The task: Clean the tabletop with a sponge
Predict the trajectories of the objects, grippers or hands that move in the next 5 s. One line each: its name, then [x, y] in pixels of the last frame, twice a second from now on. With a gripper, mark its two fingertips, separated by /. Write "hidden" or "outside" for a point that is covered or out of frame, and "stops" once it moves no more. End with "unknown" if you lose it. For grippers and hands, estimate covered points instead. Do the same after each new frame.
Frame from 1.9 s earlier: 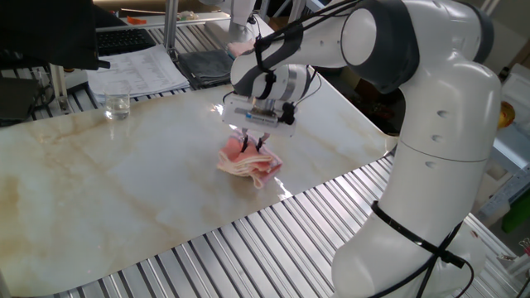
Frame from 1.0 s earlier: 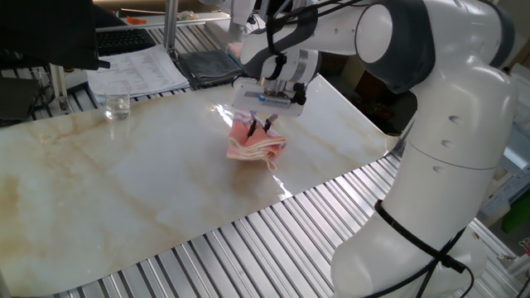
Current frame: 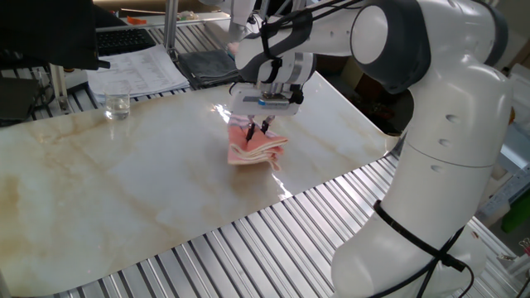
pink folded towel: [255, 145] [245, 147] [233, 150] [222, 153] [216, 154] [208, 157] [200, 157] [201, 153] stops
gripper: [259, 140]/[251, 141] [253, 141]/[245, 142] [234, 146]/[225, 147] [221, 147]/[212, 149] [219, 147]/[211, 150] [207, 151]/[198, 153] [205, 152]/[195, 154] [207, 147]/[197, 148] stops

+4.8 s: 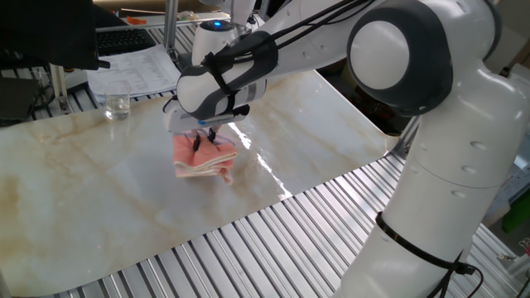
pink folded towel: [204, 154] [204, 154] [204, 155] [198, 165] stops
gripper: [208, 147]/[198, 150] [207, 147]/[198, 150] [207, 147]/[198, 150] [207, 147]/[198, 150] [214, 146]/[191, 151] [216, 144]/[186, 152] [226, 139]/[196, 147] stops

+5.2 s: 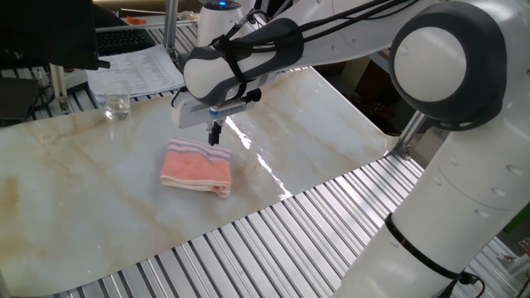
gripper: [220, 141]/[207, 146] [214, 143]/[214, 143] [218, 135]/[218, 135] [219, 123]/[219, 123] [222, 119]/[222, 119] [229, 117]/[229, 117] [231, 117]/[231, 117] [230, 116]/[230, 116] [230, 115]/[230, 115] [232, 98]/[232, 98] [229, 100]/[229, 100]

